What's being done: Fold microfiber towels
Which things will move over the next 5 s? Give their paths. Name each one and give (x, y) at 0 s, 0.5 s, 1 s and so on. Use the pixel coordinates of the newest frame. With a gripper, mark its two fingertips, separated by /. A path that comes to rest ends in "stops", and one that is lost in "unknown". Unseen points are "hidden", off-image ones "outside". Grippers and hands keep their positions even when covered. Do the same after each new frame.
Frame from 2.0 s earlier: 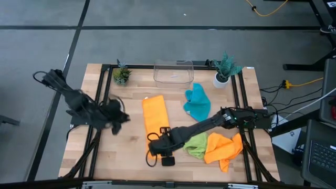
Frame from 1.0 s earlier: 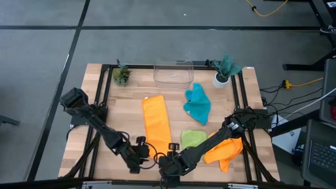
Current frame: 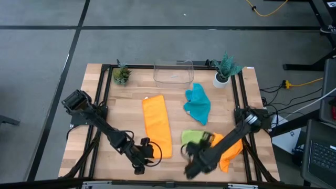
robot's right gripper: (202, 148)/(204, 143) (188, 161)/(188, 155) (178, 158)/(177, 152) (176, 157)/(176, 147) (173, 160)/(172, 150) (173, 162)/(171, 152) stops

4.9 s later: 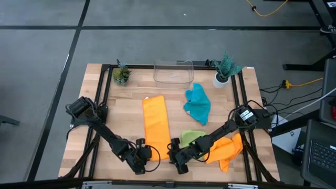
light orange microfiber towel: (156, 128) (156, 128) (157, 130) (157, 138) (156, 135) (156, 132) (155, 129) stops
robot's left gripper: (149, 156)/(149, 160) (149, 157)/(149, 157) (150, 159)/(150, 159) (155, 170)/(155, 170) (150, 150)/(150, 150) (145, 135)/(145, 135) (145, 131)/(145, 131) (145, 126)/(145, 126) (144, 122)/(144, 124) (139, 119)/(141, 123) (143, 137)/(144, 142)
robot's right gripper: (171, 163)/(169, 154) (170, 159)/(170, 155) (170, 158)/(170, 157) (174, 164)/(174, 164) (168, 145)/(168, 145) (162, 128)/(162, 128) (160, 121)/(160, 120) (159, 116)/(159, 116) (158, 115)/(158, 112) (158, 117)/(158, 110) (174, 130)/(173, 122)

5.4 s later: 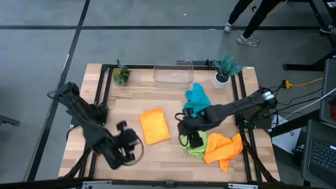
robot's left gripper: (138, 136)/(140, 141) (133, 134)/(134, 137) (154, 132)/(155, 137) (146, 133)/(147, 138) (147, 136)/(148, 142) (147, 134)/(149, 142) (146, 136)/(148, 145) (147, 138)/(149, 146) (149, 140)/(150, 148) stops
robot's right gripper: (185, 134)/(184, 126) (191, 137)/(192, 131) (181, 140)/(180, 134) (178, 130)/(178, 124) (174, 133)/(174, 126) (170, 133)/(170, 127) (163, 135)/(164, 125) (167, 144)/(165, 134) (166, 142)/(164, 132) stops

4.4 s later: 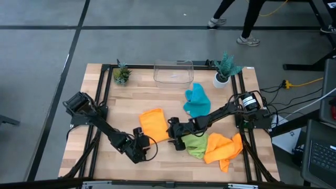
light orange microfiber towel: (155, 127) (155, 127) (154, 127) (155, 129) (154, 138) (152, 141) (152, 140) (153, 145) (150, 142) stops
robot's left gripper: (148, 140)/(150, 148) (148, 140)/(150, 148) (148, 142)/(149, 146) (148, 145)/(148, 145) (147, 157)/(147, 157) (144, 151)/(144, 151) (143, 154)/(143, 154) (143, 157)/(143, 157) (141, 151)/(141, 151) (139, 148)/(139, 148) (140, 144)/(140, 144)
robot's right gripper: (168, 142)/(167, 132) (168, 142)/(167, 132) (169, 139)/(168, 133) (168, 139)/(168, 139) (167, 148)/(167, 148) (163, 142)/(163, 141) (165, 146)/(165, 146) (166, 151)/(166, 151) (162, 145)/(163, 145) (158, 139)/(159, 139) (158, 133)/(158, 133)

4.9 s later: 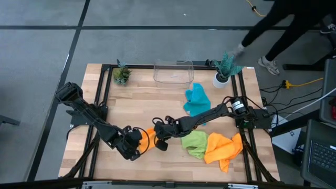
light orange microfiber towel: (149, 140) (148, 138) (148, 137) (147, 137) (146, 138) (146, 138) (146, 138) (146, 138) (147, 138) (148, 125) (153, 120)
robot's left gripper: (140, 144)/(140, 144) (139, 140)/(139, 140) (139, 140)/(140, 141) (137, 138)/(139, 141) (136, 137)/(137, 139) (138, 137)/(139, 140) (136, 136)/(138, 139) (137, 137)/(139, 139) (137, 136)/(138, 138) (136, 136)/(137, 138) (134, 137)/(135, 139)
robot's right gripper: (158, 134)/(158, 134) (158, 131)/(158, 131) (157, 133)/(159, 129) (157, 133)/(160, 127) (157, 132)/(159, 126) (155, 130)/(157, 124) (155, 140)/(156, 133) (153, 145)/(154, 139) (148, 144)/(149, 138) (149, 129)/(150, 124) (150, 122)/(151, 117)

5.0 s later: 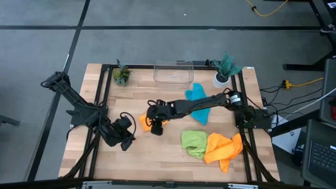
light orange microfiber towel: (153, 120) (153, 123) (153, 125) (153, 137) (153, 140) (152, 139) (148, 133) (147, 118) stops
robot's left gripper: (134, 137)/(135, 139) (133, 137)/(135, 139) (134, 135)/(135, 138) (134, 135)/(136, 138) (133, 137)/(134, 140) (133, 138)/(134, 141) (133, 138)/(134, 141) (132, 140)/(133, 143) (132, 139)/(133, 142) (147, 129)/(148, 132) (151, 116)/(153, 118)
robot's right gripper: (150, 122)/(151, 117) (153, 116)/(154, 111) (160, 126)/(162, 121) (155, 136)/(157, 132) (155, 149)/(154, 144) (151, 151)/(151, 146) (140, 140)/(141, 136) (135, 121)/(139, 118) (142, 108)/(145, 103) (164, 109)/(167, 104) (169, 112)/(172, 106)

